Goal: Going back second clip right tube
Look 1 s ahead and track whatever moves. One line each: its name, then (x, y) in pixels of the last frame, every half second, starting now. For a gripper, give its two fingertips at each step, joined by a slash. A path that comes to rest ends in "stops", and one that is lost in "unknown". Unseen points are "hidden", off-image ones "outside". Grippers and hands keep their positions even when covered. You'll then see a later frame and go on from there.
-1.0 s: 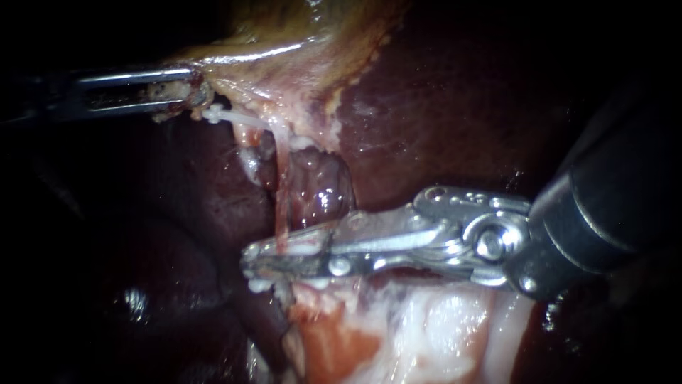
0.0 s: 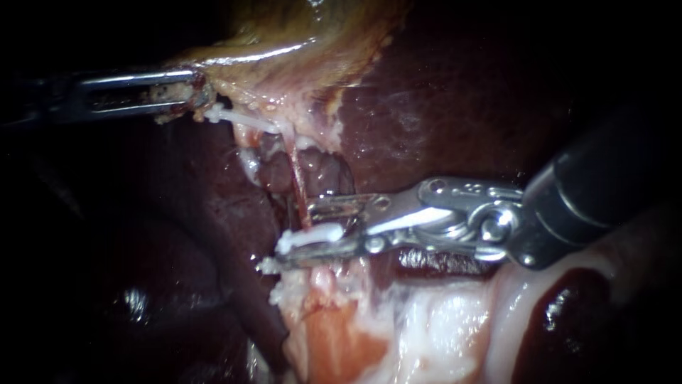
white surgical clip: (310, 237) (307, 242) (318, 250)
yellow-green gallbladder: (296, 59) (295, 60) (313, 65)
thin reddish tissue tube: (300, 196) (299, 198) (316, 206)
left gripper: (204, 77)/(208, 99) (204, 78)/(208, 101) (232, 97)/(236, 118)
right gripper: (294, 207)/(277, 261) (384, 186)/(377, 252) (416, 187)/(413, 255)

